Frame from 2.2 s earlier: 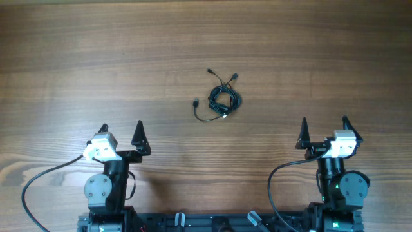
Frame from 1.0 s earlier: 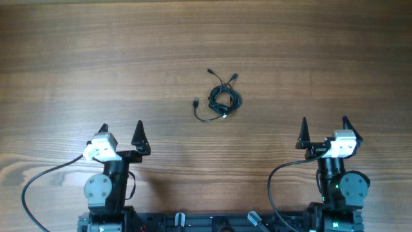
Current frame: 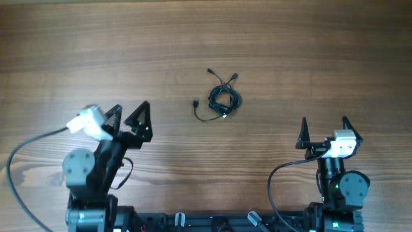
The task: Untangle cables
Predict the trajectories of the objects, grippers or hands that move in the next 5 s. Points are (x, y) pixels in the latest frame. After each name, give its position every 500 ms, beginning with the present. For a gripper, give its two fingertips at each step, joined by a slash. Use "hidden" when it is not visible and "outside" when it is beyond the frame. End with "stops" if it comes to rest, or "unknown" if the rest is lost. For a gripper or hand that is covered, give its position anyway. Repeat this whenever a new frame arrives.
tangled black cables: (222, 99) (222, 99) (222, 99) (216, 98) (201, 97) (193, 103) (194, 105) (199, 106) (209, 106) (218, 110) (226, 113)
robot's left gripper: (122, 105)/(147, 102) (192, 84)/(215, 85) (203, 88)/(214, 87) (204, 90)/(216, 93) (191, 93)/(191, 93) (173, 98)/(197, 95) (178, 110)/(187, 106) (184, 99)/(184, 99) (194, 95)/(195, 95) (198, 96)/(198, 96) (219, 101)/(219, 102)
robot's right gripper: (305, 118)/(342, 117) (305, 118)/(343, 117) (305, 118)/(343, 117) (305, 118)/(343, 117) (305, 118)/(343, 117) (305, 118)/(343, 117) (305, 118)/(343, 117) (305, 118)/(343, 117) (330, 111)/(315, 123) (300, 115)/(314, 124) (245, 107)/(250, 108)

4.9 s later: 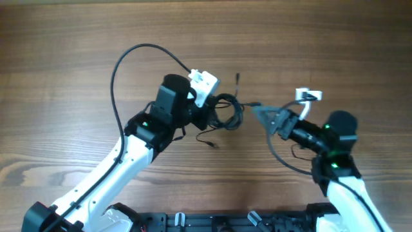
tangled black cables: (225, 113) (230, 113) (235, 113) (241, 111) (243, 109) (246, 106) (241, 116) (225, 105) (204, 86) (208, 96) (227, 99)
robot's left gripper: (215, 99)/(215, 99) (230, 113)/(230, 113) (229, 103)/(229, 103) (230, 100)/(231, 100) (214, 89)/(214, 89) (232, 105)/(236, 103) (227, 109)/(233, 112) (223, 104)/(223, 105) (196, 94)/(196, 93) (210, 110)/(210, 110) (222, 110)/(222, 110)
robot's right gripper: (255, 108)/(262, 109) (250, 92)/(251, 96) (248, 96)/(248, 96) (255, 87)/(270, 88) (250, 104)/(260, 108) (251, 103)/(252, 103) (243, 114)/(243, 114) (243, 107)/(252, 107) (243, 109)/(251, 118) (220, 109)/(240, 105) (248, 95)/(269, 101)

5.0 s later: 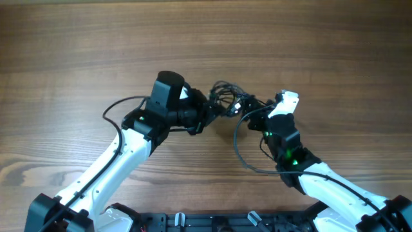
tangled black cables: (227, 99) (216, 82) (247, 108) (250, 104) (243, 98) (236, 92) (237, 93) (243, 99) (249, 105) stops
robot's left gripper: (222, 110)/(222, 110) (207, 87)/(207, 87) (233, 109)/(233, 109) (211, 96)/(235, 101) (228, 95)/(242, 97) (234, 85)/(234, 85) (235, 102)/(235, 102) (218, 94)/(244, 100) (232, 112)/(244, 106) (239, 108)/(250, 102) (246, 108)/(247, 108)
robot's right gripper: (248, 95)/(269, 101) (258, 97)/(273, 104) (246, 111)/(253, 104) (255, 102)/(255, 102) (259, 97)/(259, 97) (254, 97)/(261, 101) (249, 113)/(257, 102) (256, 102)/(256, 102) (257, 101)/(257, 101) (255, 104)/(255, 104) (252, 105)/(253, 104)

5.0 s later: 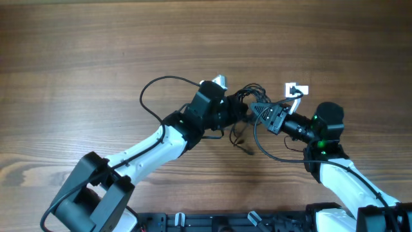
tangled black cables: (248, 108) (231, 103) (229, 111) (235, 116) (240, 123) (235, 118) (237, 113) (240, 115) (237, 116) (235, 117) (228, 116)
robot's left gripper: (246, 108)/(247, 108) (226, 99)/(226, 99) (218, 107)/(218, 107) (226, 112)/(226, 112) (237, 119)/(238, 119) (240, 118)/(240, 118) (223, 97)/(223, 97) (242, 110)/(242, 110) (206, 106)/(235, 107) (211, 112)/(239, 113) (222, 120)/(228, 120)
robot's right gripper: (252, 105)/(253, 104) (250, 103)/(253, 106) (266, 99)/(273, 105) (246, 109)/(247, 114) (251, 101)/(252, 104) (254, 104)/(254, 105) (272, 108)/(273, 109) (259, 113)/(259, 113) (262, 119)/(263, 120) stops

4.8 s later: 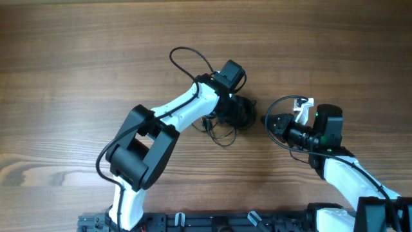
tangled black cables: (234, 117) (217, 116) (232, 119) (252, 122) (267, 124) (268, 118) (266, 131) stops
robot's left gripper: (221, 115)/(239, 116) (209, 110)/(209, 110) (235, 106)/(235, 106) (247, 108)/(247, 108) (269, 114)/(269, 114) (269, 88)/(269, 88) (233, 105)/(257, 110) (266, 135)/(281, 142) (227, 97)/(247, 98) (234, 112)/(249, 110) (253, 128)/(259, 127)
robot's right gripper: (263, 118)/(265, 120) (263, 118)/(265, 120) (259, 107)/(262, 117) (265, 103)/(267, 113) (266, 108)/(266, 109) (301, 118)/(301, 118) (302, 121)/(303, 122) (291, 111)/(296, 118) (274, 122)/(281, 132) (281, 124)/(281, 124) (280, 124)/(281, 124)

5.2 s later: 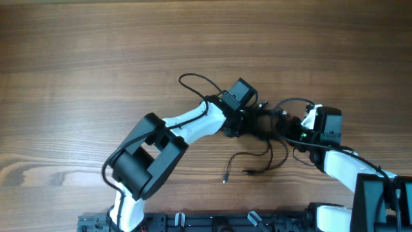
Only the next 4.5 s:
tangled black cables: (267, 132) (252, 131) (259, 126) (271, 120) (278, 113) (277, 106) (283, 102) (284, 104) stops
robot's left gripper: (253, 130)/(253, 130) (240, 115)/(240, 115) (241, 114)/(241, 114) (243, 116)/(243, 116) (235, 133)/(235, 133) (247, 98)/(274, 111) (229, 96)/(261, 99) (225, 93)/(257, 96) stops
robot's right gripper: (278, 124)/(279, 126) (244, 117)/(249, 118) (248, 113)/(252, 114) (290, 88)/(290, 88) (351, 81)/(351, 81) (316, 93)/(318, 110) (349, 116)/(362, 145) (282, 77)/(293, 79) (284, 82)/(286, 81) (290, 73)/(306, 80)

